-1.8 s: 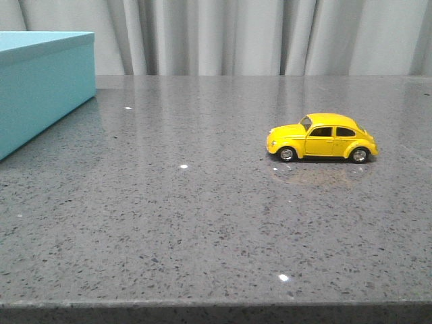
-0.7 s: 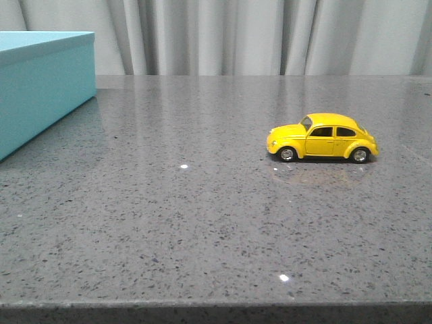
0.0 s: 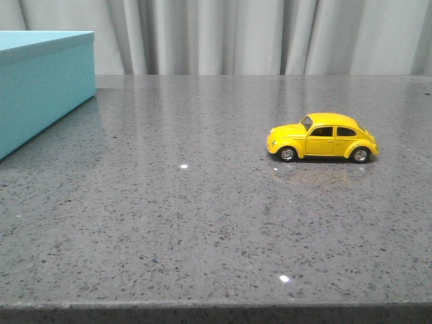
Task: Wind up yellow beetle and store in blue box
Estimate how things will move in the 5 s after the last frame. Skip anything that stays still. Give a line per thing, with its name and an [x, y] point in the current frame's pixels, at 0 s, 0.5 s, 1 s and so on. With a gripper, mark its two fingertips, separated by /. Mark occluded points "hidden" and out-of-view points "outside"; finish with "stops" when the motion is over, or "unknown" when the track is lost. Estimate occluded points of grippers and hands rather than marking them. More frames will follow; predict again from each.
yellow toy beetle car: [322, 138] [322, 138] [322, 138] [322, 138] [322, 138] [322, 138] [322, 138] [320, 138] [323, 139] [355, 140] [399, 141]
robot's right gripper: outside outside outside outside outside [378, 27]/[421, 33] [309, 52]/[358, 61] [293, 97]/[341, 104] [291, 109]/[339, 116] [333, 113]/[383, 120] [376, 104]/[428, 109]

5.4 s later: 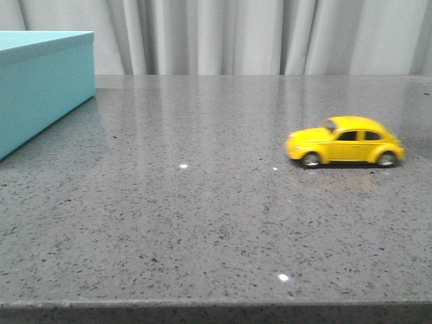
yellow toy beetle car: [346, 142] [104, 143] [67, 143] [67, 143] [67, 143] [67, 143] [66, 143] [76, 105] hidden hidden hidden
robot's left gripper: outside outside outside outside [55, 32]/[58, 52] [77, 91]/[78, 110] [79, 104]/[79, 118] outside/[102, 6] outside outside outside

